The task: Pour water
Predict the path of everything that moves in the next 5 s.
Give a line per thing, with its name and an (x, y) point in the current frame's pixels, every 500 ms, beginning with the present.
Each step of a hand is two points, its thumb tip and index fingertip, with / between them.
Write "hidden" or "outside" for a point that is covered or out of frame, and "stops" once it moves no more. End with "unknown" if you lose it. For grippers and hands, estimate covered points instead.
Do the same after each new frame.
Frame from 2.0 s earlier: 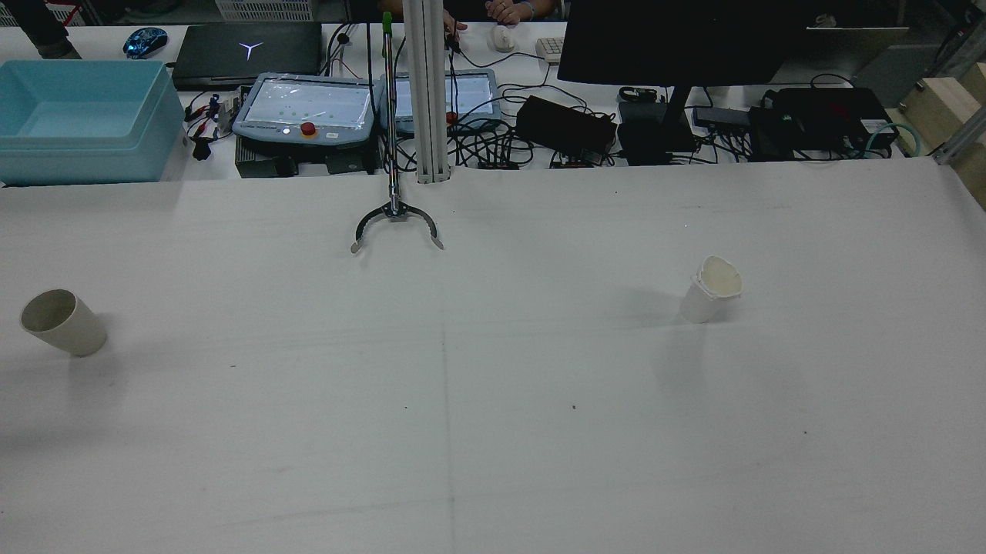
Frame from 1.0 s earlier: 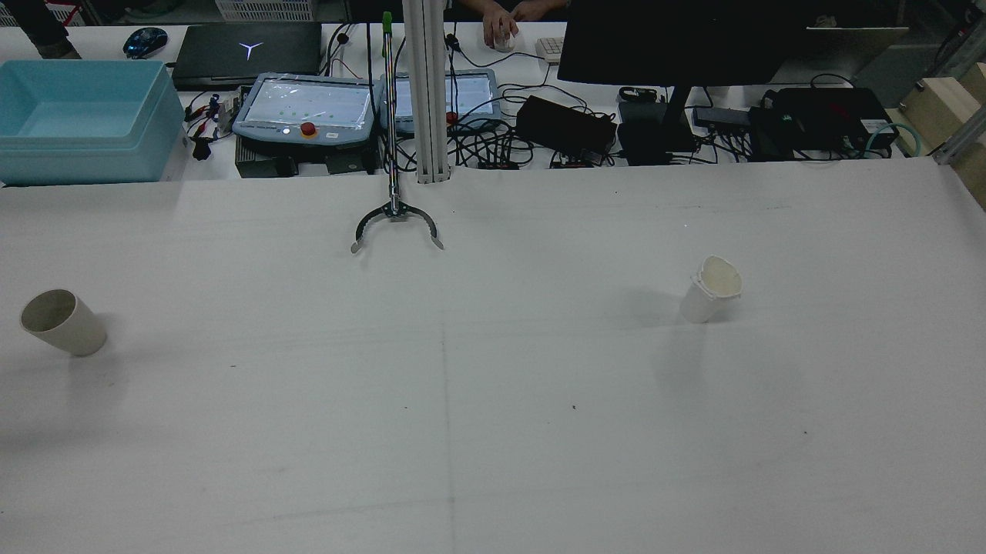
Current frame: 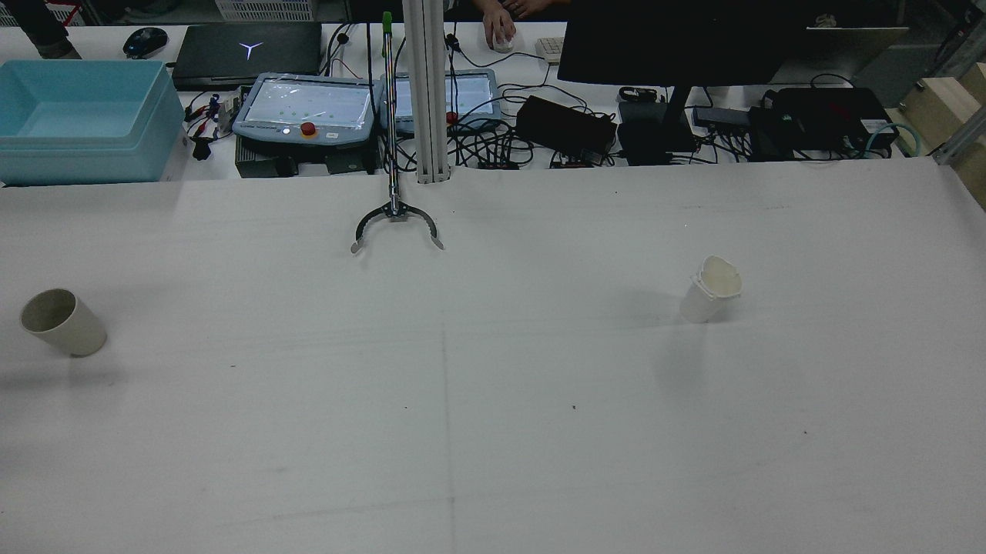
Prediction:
left robot hand: outside outside outside outside (1, 363)/(17, 237) (10, 381)/(39, 251) (26, 391)/(62, 261) (37, 390)/(73, 264) (43, 386)/(80, 264) (45, 372)/(77, 249) (43, 347)/(65, 220)

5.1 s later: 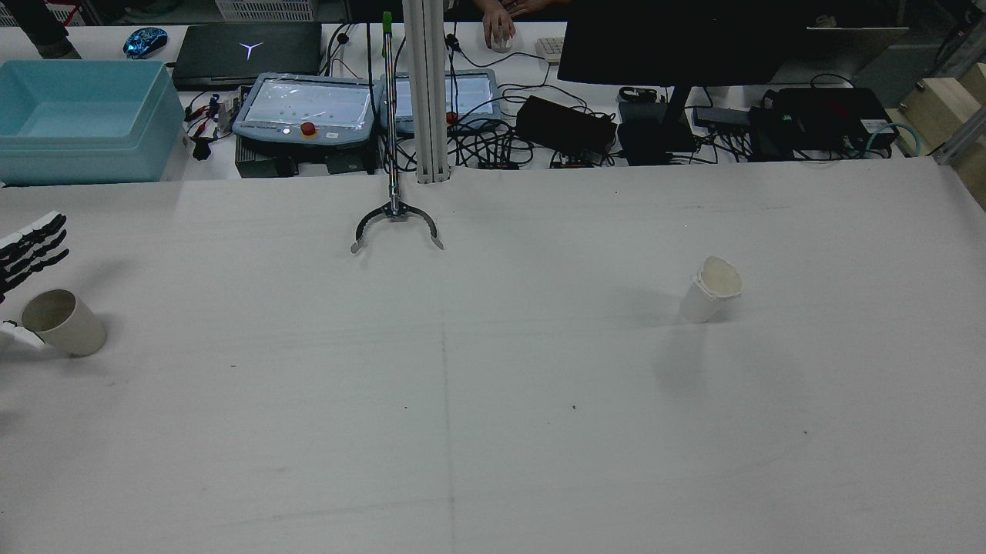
beige plastic cup: (63, 322) (63, 322) (63, 322) (68, 322) (72, 323) (63, 326) (47, 319) (30, 299) (15, 282) (19, 286) (23, 289)
left robot hand: (43, 343)/(63, 215) (38, 359)/(55, 217) (41, 380)/(65, 238) (58, 387)/(87, 249) (75, 393)/(109, 259) (81, 386)/(102, 290) (79, 365)/(81, 304) (69, 336)/(67, 287) (58, 312)/(58, 275) (62, 316)/(63, 281) (66, 323)/(68, 286)

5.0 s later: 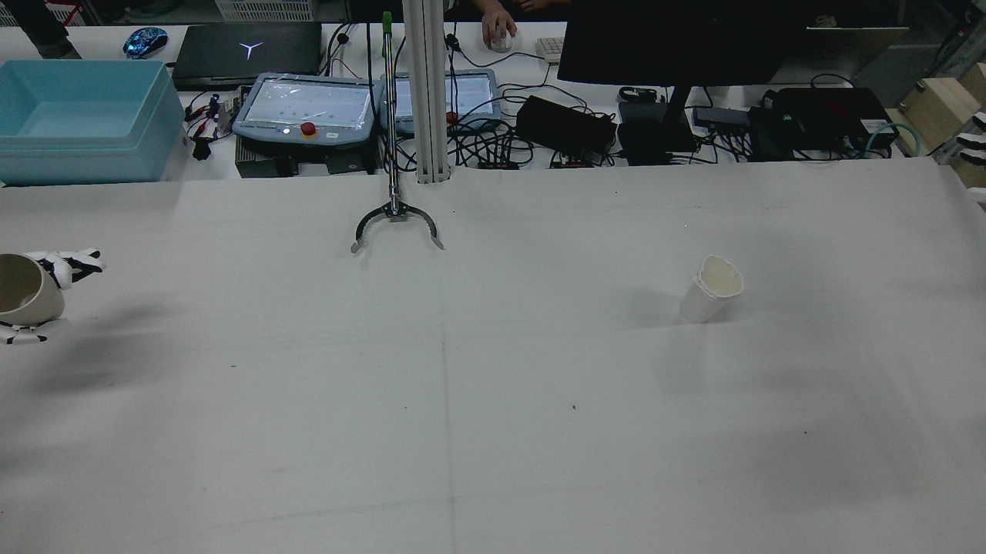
left robot hand: (66, 320)/(68, 286) (38, 342)/(63, 286) (14, 355)/(56, 286) (32, 366)/(48, 287) stops
right robot hand: (969, 191)/(974, 117) (959, 191)/(965, 116) (953, 189)/(960, 116) (928, 194)/(942, 119) (861, 225)/(877, 145) (795, 255)/(805, 175) (773, 266)/(772, 194) (745, 273)/(738, 206) (735, 282)/(730, 212) (730, 287)/(725, 216) (722, 295)/(718, 225)

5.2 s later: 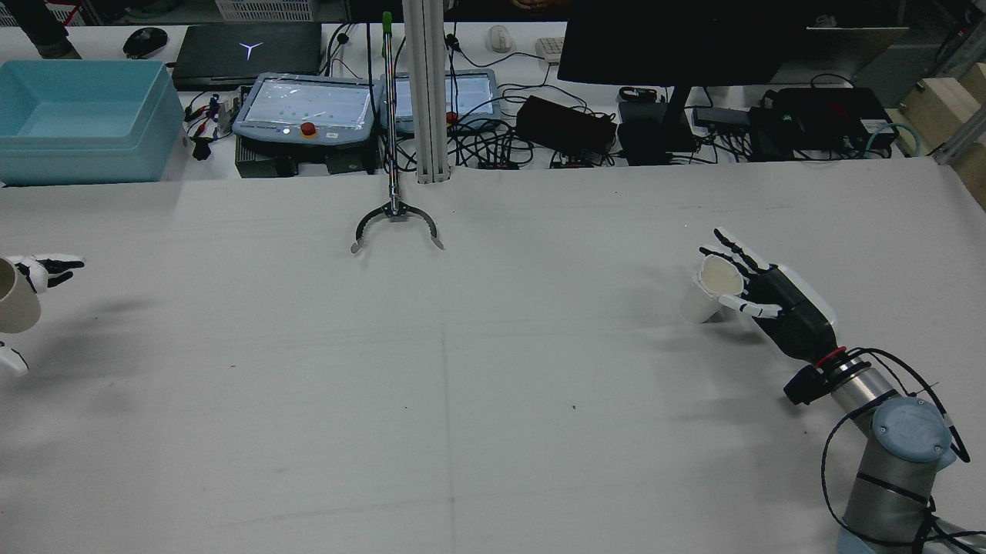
beige plastic cup: (5, 294) (3, 295) (2, 298) (2, 300) (2, 301) (2, 302) (2, 303) (2, 303) (20, 297) (132, 283) (386, 294)
white paper cup: (712, 288) (706, 281) (696, 288) (698, 289) (698, 289) (696, 288) (695, 288) (700, 287) (718, 269) (753, 230) (772, 214)
left robot hand: (26, 371)/(43, 292) (24, 374)/(40, 294) (21, 376)/(38, 296) (19, 378)/(36, 298) (17, 380)/(34, 299) (16, 382)/(33, 300) (15, 383)/(32, 301) (15, 382)/(32, 302) (43, 375)/(59, 295) (166, 365)/(183, 284) (404, 381)/(425, 302)
right robot hand: (719, 299)/(715, 229) (710, 304)/(711, 233) (709, 309)/(710, 238) (709, 305)/(707, 242) (705, 303)/(700, 243) (695, 301)/(690, 242) (687, 300)/(681, 242) (686, 295)/(677, 238) (699, 274)/(690, 217) (732, 237)/(726, 176) (747, 222)/(741, 160)

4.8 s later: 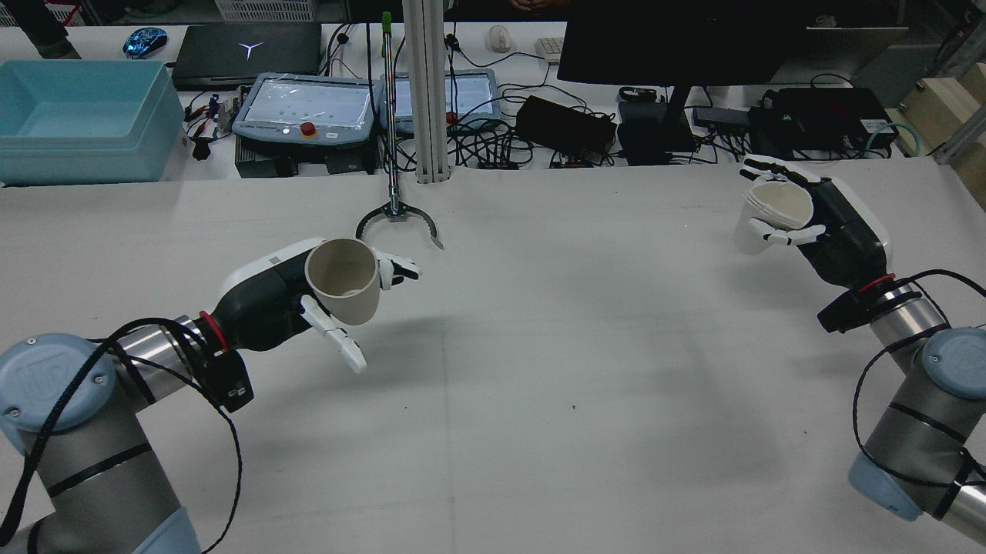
beige plastic cup: (344, 280) (475, 325) (537, 350) (540, 347) (537, 337) (534, 326) (417, 291) (250, 245) hidden hidden hidden
white paper cup: (773, 214) (768, 214) (710, 208) (675, 210) (664, 218) (653, 225) (694, 180) (757, 113) (793, 137) (805, 155) (807, 158)
left robot hand: (364, 369)/(387, 288) (489, 406)/(506, 331) (549, 425)/(560, 356) (551, 422)/(562, 353) (547, 414)/(560, 342) (542, 406)/(557, 331) (430, 366)/(444, 294) (271, 312)/(284, 247) (64, 344)/(67, 270) outside outside
right robot hand: (749, 222)/(743, 160) (743, 222)/(738, 159) (681, 222)/(672, 152) (651, 230)/(634, 147) (651, 243)/(623, 145) (650, 255)/(613, 142) (684, 208)/(650, 112) (733, 137)/(707, 69) (765, 148)/(756, 87) (776, 160)/(775, 101) (778, 163)/(779, 103)

